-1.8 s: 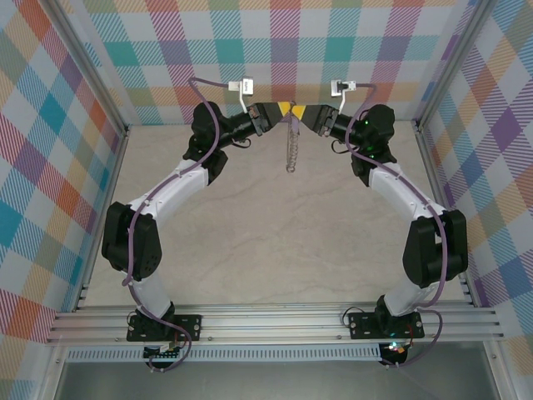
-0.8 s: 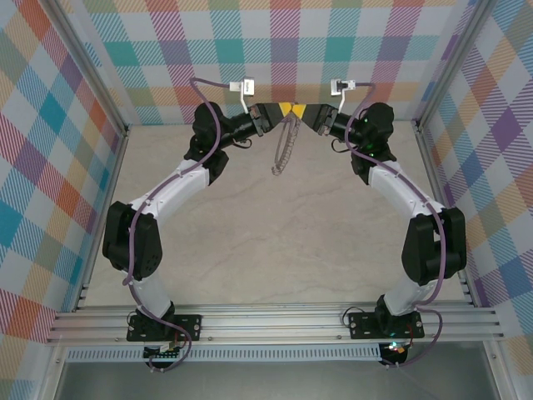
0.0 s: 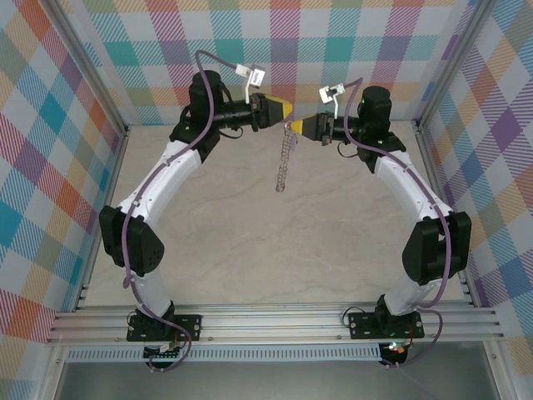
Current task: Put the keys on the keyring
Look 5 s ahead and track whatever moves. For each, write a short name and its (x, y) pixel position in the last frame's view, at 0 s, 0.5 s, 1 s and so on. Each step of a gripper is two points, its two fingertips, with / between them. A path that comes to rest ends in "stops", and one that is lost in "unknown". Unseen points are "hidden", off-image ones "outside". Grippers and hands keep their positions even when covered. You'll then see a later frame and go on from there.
metal keyring holder plate: (285, 156) (289, 153) (291, 151) (293, 149) (291, 148) (291, 143) (294, 145) (288, 148) (284, 149) (288, 144) (290, 141)
robot's left gripper: (288, 105)/(290, 107) (288, 120)/(291, 122) (290, 124)/(290, 124) (293, 125)/(293, 125) (292, 119)/(292, 119) (293, 117)/(293, 117) (293, 115)/(294, 115) (294, 115)/(294, 115) (292, 116)/(292, 116) (291, 115)/(291, 115) (289, 111)/(289, 111)

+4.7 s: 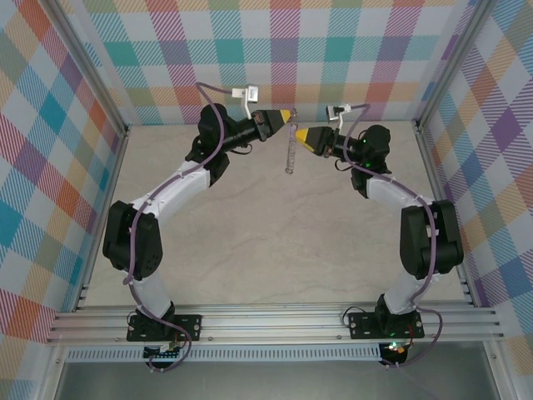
metal keyring holder plate: (291, 141) (289, 141) (286, 141) (288, 141) (291, 140) (295, 139) (293, 140) (291, 142) (292, 147) (293, 153) (292, 154)
key with purple tag: (293, 131) (293, 130) (293, 130) (295, 130) (294, 130) (294, 128) (292, 128) (292, 129) (294, 135) (296, 140) (296, 143)
robot's left gripper: (289, 113)/(289, 113) (289, 111)/(289, 111) (291, 112)/(291, 112) (291, 112)/(291, 112) (291, 111)/(291, 111) (291, 111)/(291, 111) (291, 111)/(291, 111) (291, 108)/(291, 108) (283, 103)/(290, 105) (290, 109)/(294, 112) (292, 121)/(295, 122)
robot's right gripper: (296, 134)/(296, 135) (300, 129)/(299, 130) (293, 131)/(293, 132) (299, 140)/(299, 141) (314, 114)/(315, 116) (298, 110)/(299, 112) (295, 111)/(296, 113) (295, 110)/(295, 110) (301, 111)/(301, 111) (300, 125)/(300, 125) (300, 127)/(300, 127)

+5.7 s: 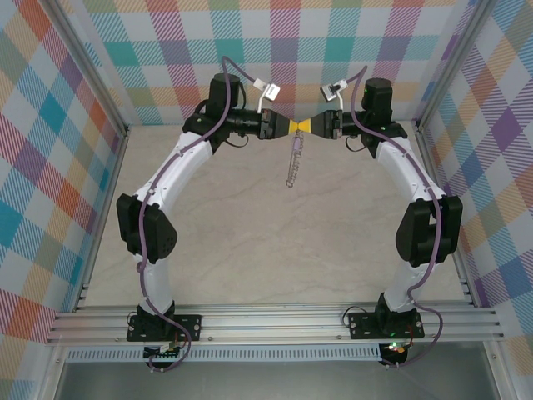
metal keyring holder plate: (295, 156) (297, 158) (298, 152) (300, 147) (301, 146) (301, 150) (299, 152) (297, 153) (301, 155) stops
robot's right gripper: (300, 127)/(300, 127) (301, 128)/(301, 128) (311, 133)/(311, 133) (307, 132)/(307, 132) (306, 134)/(306, 135) (307, 137)/(307, 136) (302, 139)/(302, 139) (313, 145)/(314, 142) (313, 147)/(314, 142) (304, 149)/(304, 144) (303, 148)/(303, 148)

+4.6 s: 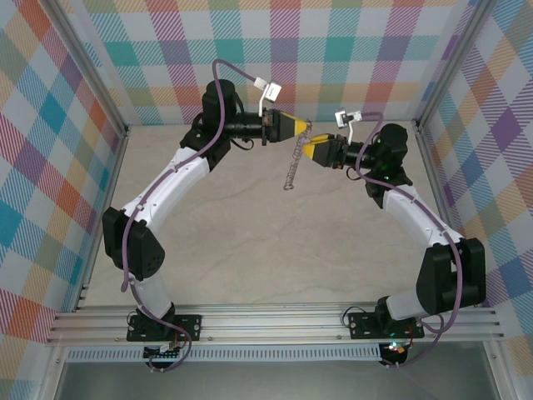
metal keyring holder plate: (298, 155) (305, 155) (303, 156) (302, 162) (300, 168) (303, 168) (307, 165) (305, 164) stops
key with purple tag: (303, 143) (304, 147) (309, 150) (312, 151) stops
robot's left gripper: (306, 126)/(306, 126) (305, 129)/(306, 129) (307, 132)/(307, 132) (306, 135)/(306, 135) (308, 136)/(308, 136) (308, 139)/(308, 139) (307, 138)/(307, 138) (307, 135)/(307, 135) (307, 133)/(307, 133) stops
robot's right gripper: (303, 148)/(303, 144) (305, 149)/(305, 149) (312, 151)/(312, 151) (313, 149)/(313, 149) (317, 152)/(317, 152) (320, 152)/(320, 152) (319, 146)/(319, 146) (320, 147)/(320, 147) (319, 152)/(319, 151) stops

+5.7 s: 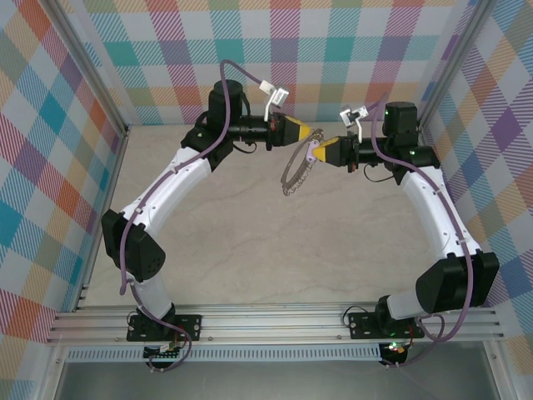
metal keyring holder plate: (301, 162) (304, 169) (304, 173) (282, 166) (256, 175) (255, 199) (256, 206) stops
key with purple tag: (312, 152) (312, 148) (308, 148) (288, 149) (272, 171) (277, 209) (274, 224) (269, 232) stops
robot's left gripper: (308, 129)/(308, 129) (305, 128)/(306, 130) (285, 123)/(291, 126) (255, 114)/(262, 114) (251, 120)/(259, 119) (250, 122)/(258, 122) (250, 123)/(258, 122) (233, 128)/(252, 126) (180, 168)/(211, 166) (166, 206)/(195, 204) (169, 198)/(197, 195)
robot's right gripper: (314, 153)/(314, 152) (315, 150)/(315, 150) (311, 151)/(311, 151) (285, 144)/(285, 144) (272, 173)/(272, 173) (277, 206)/(277, 206) (275, 225)/(281, 230) (295, 194)/(308, 197) (347, 179)/(375, 183) (367, 199)/(396, 206) (354, 190)/(381, 191)

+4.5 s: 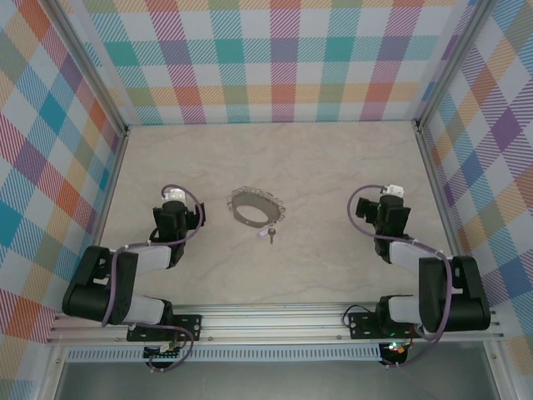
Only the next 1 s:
robot's right gripper: (367, 200)/(396, 206) (354, 190)/(381, 191) (352, 191)/(379, 191)

